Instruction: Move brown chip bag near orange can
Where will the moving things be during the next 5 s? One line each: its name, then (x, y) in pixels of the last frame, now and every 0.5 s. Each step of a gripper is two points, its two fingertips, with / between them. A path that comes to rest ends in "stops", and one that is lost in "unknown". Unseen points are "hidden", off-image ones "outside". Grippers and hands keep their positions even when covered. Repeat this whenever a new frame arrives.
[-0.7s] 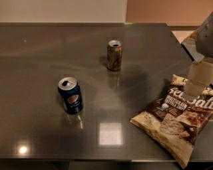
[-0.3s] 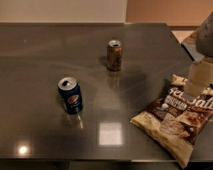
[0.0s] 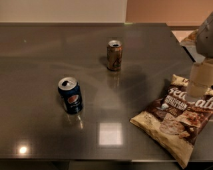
brown chip bag: (177, 116) (177, 116) (177, 116) (177, 116) (177, 116) (176, 115) (171, 111) (165, 107) (162, 100) (158, 90) (151, 78)
robot gripper: (181, 44)/(191, 101) (177, 52)/(201, 112) (173, 64)/(209, 125) (169, 76)/(212, 136) (165, 84)/(211, 142) (163, 91)/(206, 140) (161, 99)/(193, 130) (160, 108)/(181, 120) (162, 102)/(174, 107) (163, 89)/(168, 93) (154, 75)/(157, 77)

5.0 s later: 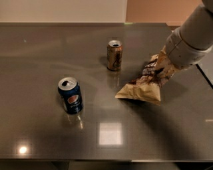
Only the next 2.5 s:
brown chip bag: (151, 78) (142, 72) (137, 68) (135, 64) (136, 65) (137, 67)
robot gripper: (154, 75)/(157, 77) (146, 68)/(149, 71) (141, 63)/(144, 66) (138, 59)/(141, 62) (136, 55)/(143, 63) (135, 53)/(145, 66)

